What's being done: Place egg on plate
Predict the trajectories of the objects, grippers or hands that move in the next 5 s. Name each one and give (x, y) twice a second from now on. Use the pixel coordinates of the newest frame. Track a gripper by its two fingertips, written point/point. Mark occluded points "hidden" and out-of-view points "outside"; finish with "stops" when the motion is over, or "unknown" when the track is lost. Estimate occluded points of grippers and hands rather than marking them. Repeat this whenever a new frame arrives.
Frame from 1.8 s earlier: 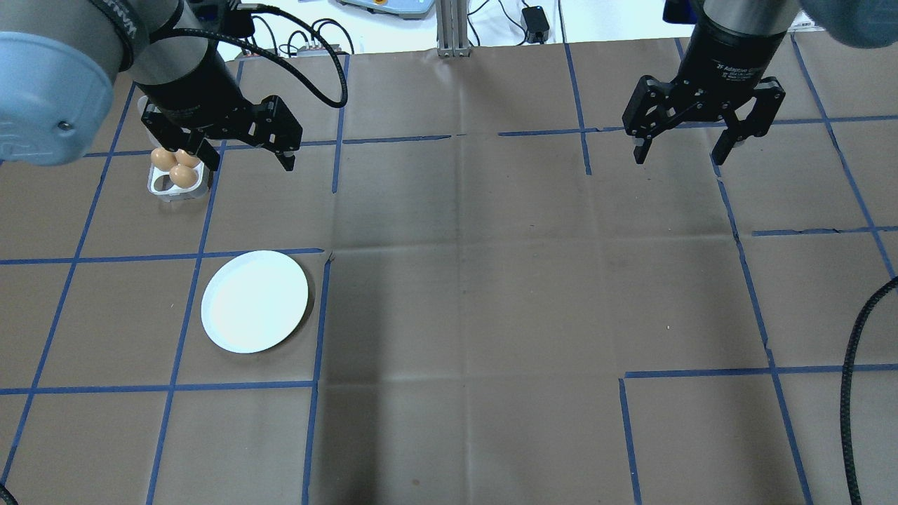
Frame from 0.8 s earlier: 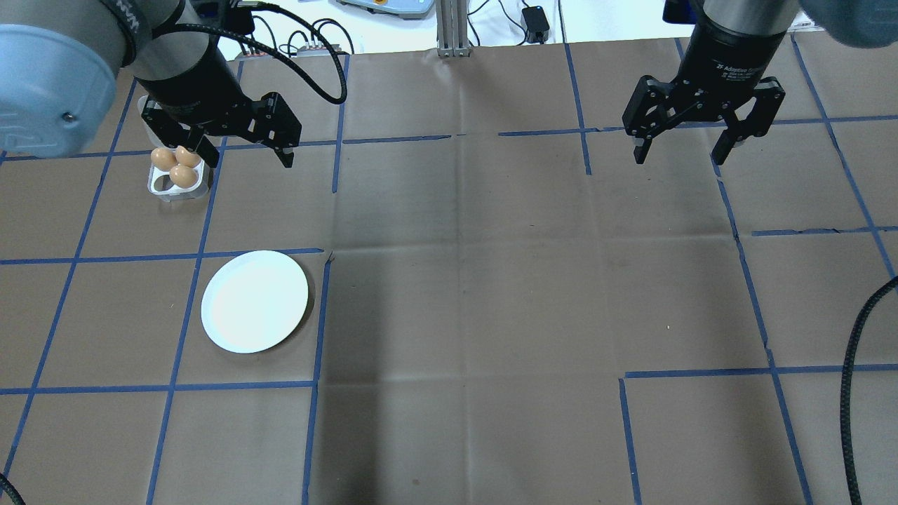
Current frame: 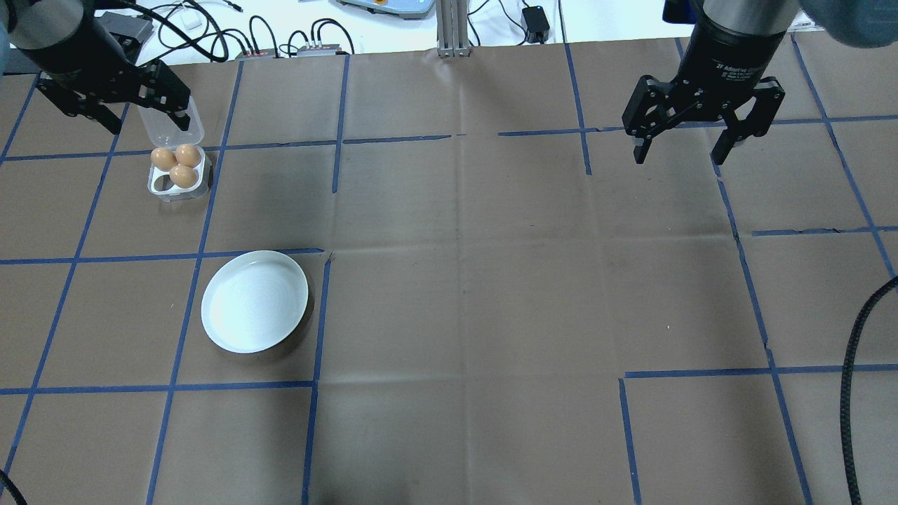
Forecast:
brown egg: (182, 175) (182, 175) (182, 175) (182, 175) (182, 175) (182, 175) (181, 175) (170, 169) (168, 174) (211, 237) (238, 281)
robot's left gripper: (120, 128)/(184, 125) (81, 93)/(137, 91) (114, 129)/(163, 126) (146, 166)/(192, 163) (163, 178)/(199, 176) (171, 179)/(196, 178) (178, 180)/(191, 179) (167, 171)/(180, 170) (164, 176)/(178, 175) (216, 251)/(230, 248) (215, 289)/(266, 281)

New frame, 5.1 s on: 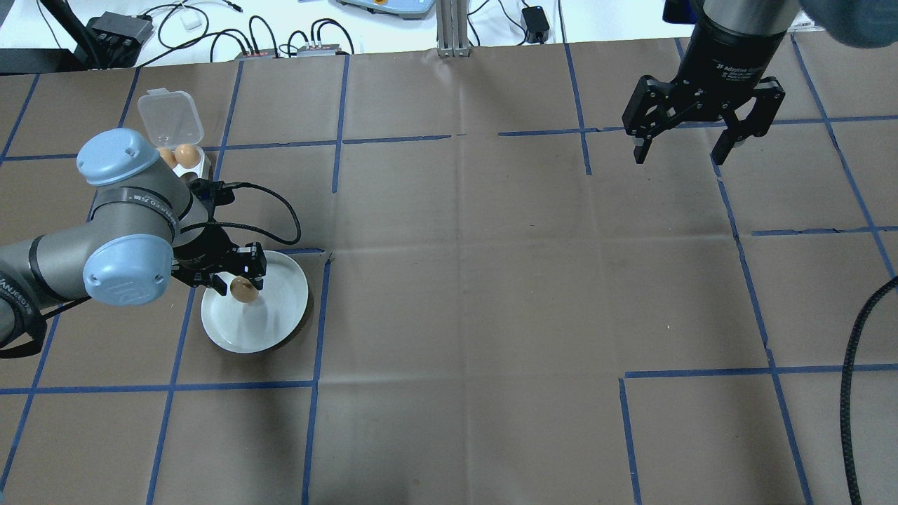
brown egg: (243, 289) (260, 273) (259, 272) (256, 265) stops
robot's left gripper: (215, 290)/(266, 282) (195, 259)/(249, 253) (148, 184)/(202, 188) (126, 146)/(167, 166) (131, 131)/(152, 166) (137, 128)/(146, 164) (149, 147)/(155, 181) (156, 150)/(163, 181) (159, 151)/(165, 176) (165, 151)/(170, 166) (164, 150)/(167, 162)

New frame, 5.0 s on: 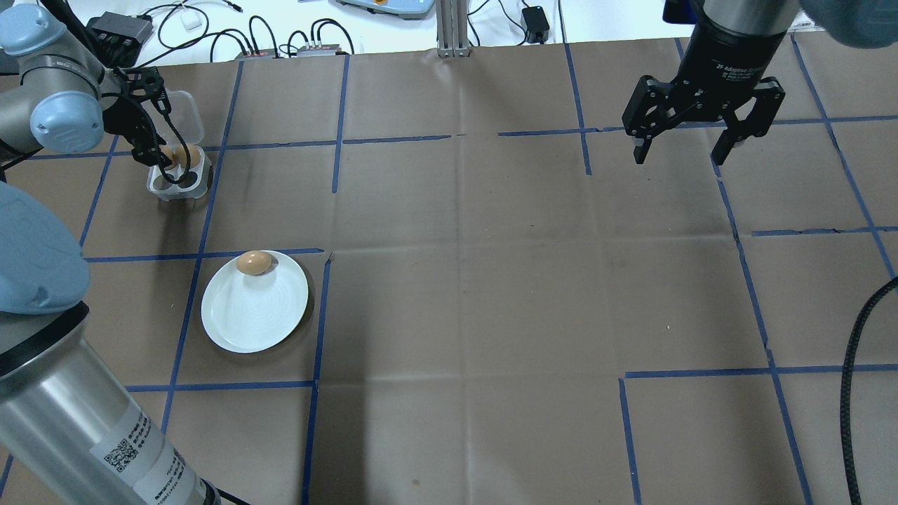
brown egg: (167, 154) (151, 148) (157, 176) (221, 247) (252, 284) (247, 287) (242, 288) (237, 287) (232, 284) (220, 285) (220, 285)
robot's left gripper: (164, 150)/(167, 162) (142, 138)/(147, 150) (154, 174)/(167, 182) (220, 245)/(238, 246) (228, 282)/(278, 280) (222, 269)/(274, 265) (184, 205)/(241, 195) (145, 150)/(200, 141) (140, 138)/(188, 135) (162, 155)/(203, 155) (173, 160)/(200, 161)

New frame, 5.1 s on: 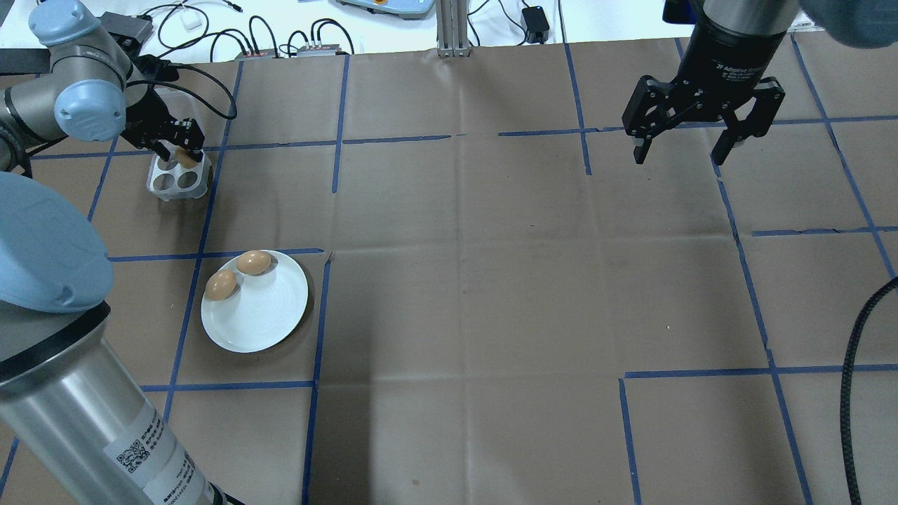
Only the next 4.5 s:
brown egg: (187, 156) (185, 154) (175, 149) (190, 184) (230, 258) (251, 294) (259, 286) (263, 283) (273, 284) (292, 281)
robot's left gripper: (174, 159)/(197, 159) (181, 156)/(193, 156) (170, 147)/(181, 147) (178, 172)/(189, 171) (228, 264)/(239, 262) (226, 300)/(278, 291) (215, 275)/(269, 267) (182, 222)/(244, 214) (199, 179)/(269, 170) (221, 183)/(293, 176)

